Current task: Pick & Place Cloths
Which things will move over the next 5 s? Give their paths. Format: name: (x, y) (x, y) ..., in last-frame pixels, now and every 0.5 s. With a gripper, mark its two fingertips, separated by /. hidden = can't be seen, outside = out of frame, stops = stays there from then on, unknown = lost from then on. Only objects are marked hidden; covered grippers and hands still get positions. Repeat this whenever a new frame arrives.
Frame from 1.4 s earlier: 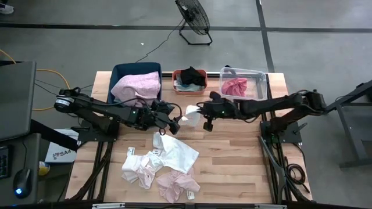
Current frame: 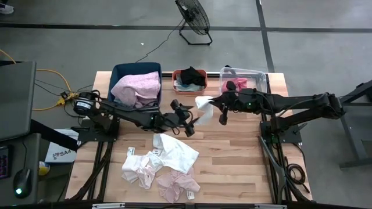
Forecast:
white sock: (204, 110) (203, 112) (202, 114) (202, 116) (203, 116) (202, 119) (201, 113) (193, 91) (187, 74) (189, 77) (191, 80)
robot's left gripper: (194, 107)/(199, 117) (199, 110)/(203, 121) (196, 104)/(202, 114) (202, 108)/(206, 120) (204, 112)/(207, 123) (205, 115)/(205, 115) (201, 106)/(201, 106) (191, 80)/(191, 80) (186, 69)/(186, 69) (190, 71)/(190, 71) (188, 83)/(188, 83)
robot's right gripper: (208, 102)/(208, 101) (210, 94)/(210, 93) (207, 109)/(207, 108) (206, 115)/(206, 114) (205, 109)/(205, 109) (205, 109)/(205, 109) (212, 108)/(213, 100) (221, 107)/(224, 97) (222, 107)/(224, 99) stops

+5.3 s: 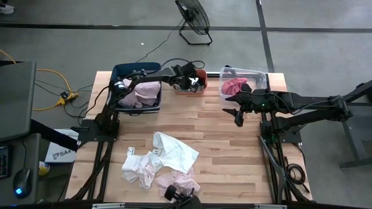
robot's left gripper: (188, 85)/(188, 85) (186, 79)/(194, 83) (186, 75)/(191, 78) (188, 80)/(188, 80) (188, 81)/(188, 81) (182, 80)/(182, 80) (173, 101)/(175, 107) (168, 127)/(171, 134) (169, 143)/(169, 150) (167, 143)/(168, 150) (168, 146)/(168, 147)
robot's right gripper: (223, 109)/(226, 100) (223, 109)/(226, 100) (224, 110)/(226, 101) (224, 110)/(226, 101) (223, 111)/(225, 102) (224, 111)/(227, 103) (225, 112)/(228, 104) (226, 117)/(228, 108) stops

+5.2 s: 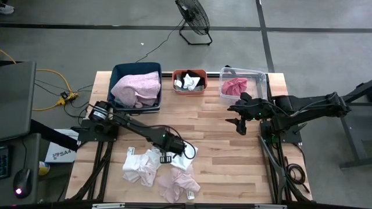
pale pinkish-white underwear: (141, 168) (152, 160) (161, 152) (161, 151) (162, 149) (162, 148) (162, 148) (161, 148) (161, 148) (165, 139) (174, 124)
white underwear: (176, 153) (180, 146) (183, 141) (184, 140) stops
robot's left gripper: (168, 145)/(168, 146) (176, 139)/(176, 139) (181, 138)/(181, 138) (179, 133)/(179, 139) (172, 149)/(170, 159) (171, 155)/(170, 164) (169, 151)/(167, 160) (167, 148)/(167, 155) (163, 151)/(163, 152) (162, 142)/(162, 142) (175, 123)/(175, 123)
robot's right gripper: (226, 119)/(228, 111) (226, 120)/(228, 111) (226, 120)/(228, 111) (226, 120)/(228, 111) (226, 123)/(227, 114) (225, 124)/(226, 115) (225, 124)/(226, 115) (225, 124)/(226, 115) (225, 124)/(226, 115) (225, 124)/(226, 115) (220, 129)/(219, 119)

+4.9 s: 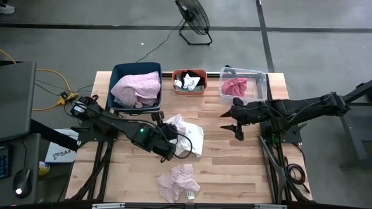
pale pinkish-white underwear: (171, 127) (186, 114) (189, 113) (191, 115) (194, 117) (196, 118) (208, 105) (225, 84) (238, 70) (240, 70) (234, 71)
robot's left gripper: (172, 126)/(172, 126) (182, 113)/(182, 113) (185, 111)/(185, 111) (187, 113)/(187, 113) (196, 118)/(196, 118) (197, 118)/(197, 119) (190, 107)/(194, 119) (185, 107)/(190, 119) stops
robot's right gripper: (221, 127)/(221, 117) (213, 136)/(211, 126) (204, 130)/(203, 119) (197, 125)/(197, 108) (194, 128)/(193, 113) (194, 122)/(194, 121) (203, 110)/(203, 110) (233, 81)/(233, 81) (256, 69)/(257, 69) (251, 69)/(252, 68) (235, 69)/(235, 68)

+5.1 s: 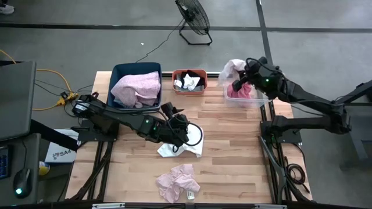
pale pinkish-white underwear: (234, 71) (241, 71) (243, 78) (245, 85) (246, 87) stops
robot's left gripper: (184, 109)/(189, 120) (183, 109)/(189, 121) (184, 109)/(189, 121) (183, 110)/(189, 121) (183, 110)/(189, 121) (183, 110)/(189, 121) (183, 110)/(189, 121) (181, 110)/(186, 121) (175, 122)/(180, 132) (181, 123)/(189, 129) (183, 128)/(191, 134)
robot's right gripper: (235, 66)/(236, 66) (250, 66)/(250, 66) (252, 74)/(252, 73) (246, 79)/(246, 78) (248, 81)/(249, 80) (244, 83)/(250, 79) (245, 81)/(253, 76) (245, 83)/(253, 78) (242, 88)/(250, 83) (240, 94)/(246, 88) (241, 95)/(247, 89)

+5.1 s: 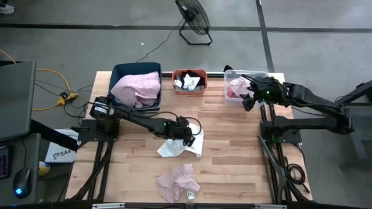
white underwear: (184, 140) (183, 141) (186, 136) (196, 122) (206, 109) (209, 107) (210, 108) (211, 108) (213, 104) (215, 99) (216, 95)
robot's left gripper: (183, 129)/(191, 135) (185, 132)/(190, 137) (190, 131)/(190, 131) (203, 120)/(203, 120) (206, 106)/(206, 106) (210, 105)/(210, 105) (215, 105)/(215, 105) (224, 108)/(224, 108) (223, 109)/(223, 109) (221, 105)/(222, 112) (207, 94)/(211, 107)
robot's right gripper: (241, 95)/(247, 89) (241, 95)/(247, 89) (238, 99)/(243, 93) (226, 114)/(228, 105) (219, 120)/(221, 109) (214, 121)/(217, 110) (211, 116)/(217, 101) (210, 119)/(214, 104) (212, 110)/(212, 109) (212, 108)/(213, 107) (219, 96)/(219, 95)

